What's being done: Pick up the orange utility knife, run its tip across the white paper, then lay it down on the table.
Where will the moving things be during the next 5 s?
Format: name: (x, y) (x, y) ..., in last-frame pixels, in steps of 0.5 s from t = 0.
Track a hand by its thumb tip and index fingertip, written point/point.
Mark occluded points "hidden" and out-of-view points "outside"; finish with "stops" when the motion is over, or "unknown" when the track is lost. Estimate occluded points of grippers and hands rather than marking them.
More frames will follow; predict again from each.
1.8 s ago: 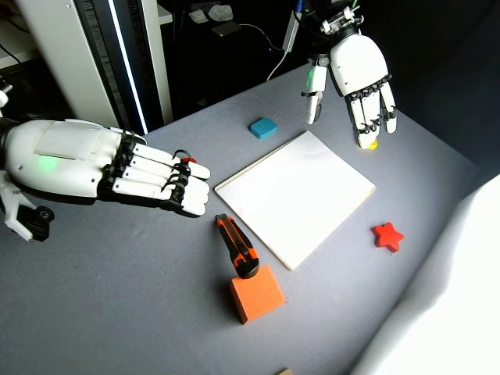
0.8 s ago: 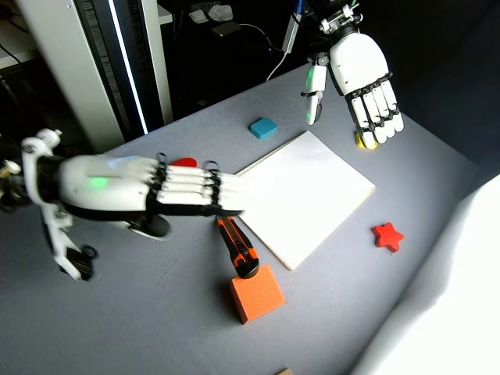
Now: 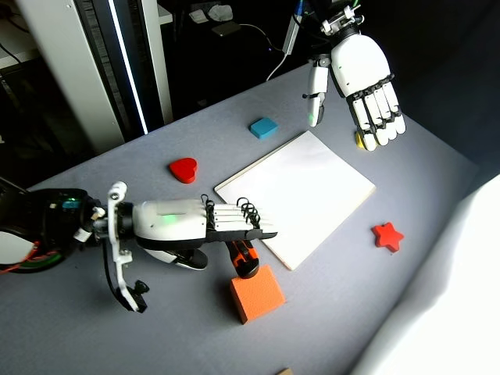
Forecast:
orange and black utility knife: (237, 246) (237, 246) (237, 246) (242, 244) (239, 240) (234, 238) hidden hidden hidden (261, 228) (271, 212)
left robot hand: (206, 262)/(272, 222) (226, 264)/(288, 219) (237, 261)/(297, 217) (242, 256)/(295, 220) (243, 253)/(284, 229) (241, 254)/(269, 239) (239, 262)/(252, 248) (247, 267)/(262, 253) (258, 263)/(278, 246) (269, 259)/(293, 239) (290, 237)/(307, 218)
right robot hand: (313, 126)/(371, 150) (304, 129)/(356, 157) (297, 132)/(347, 161) (295, 132)/(344, 161) (293, 132)/(342, 161) (292, 131)/(340, 161) (291, 131)/(338, 160) stops

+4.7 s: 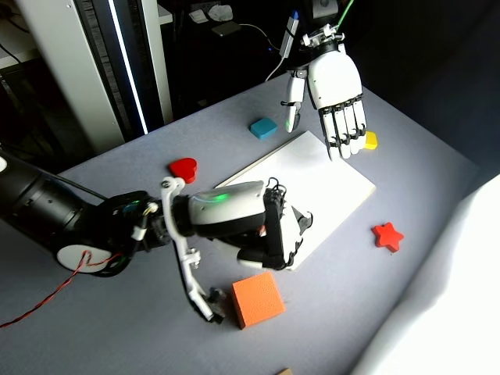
orange and black utility knife: (261, 228) (278, 201) (295, 175) (304, 158) (298, 159) (290, 167) (284, 176) (277, 184) (264, 194) (243, 212) (215, 235)
left robot hand: (273, 258)/(299, 237) (302, 223)/(313, 206) (330, 188)/(326, 176) (345, 166)/(333, 157) (338, 166)/(325, 159) (330, 176)/(317, 168) (327, 185)/(312, 177) (323, 194)/(308, 185) (310, 203)/(295, 195) (270, 234)/(282, 215) (233, 258)/(256, 240)

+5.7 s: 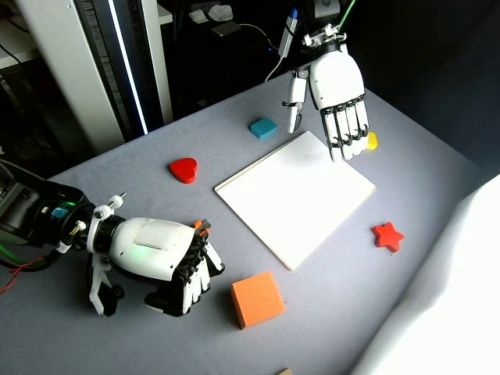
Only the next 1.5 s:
orange and black utility knife: (185, 256) (195, 247) (204, 239) (213, 230)
left robot hand: (198, 276)/(218, 273) (192, 273)/(230, 265) (186, 271)/(242, 258) (180, 268)/(254, 251)

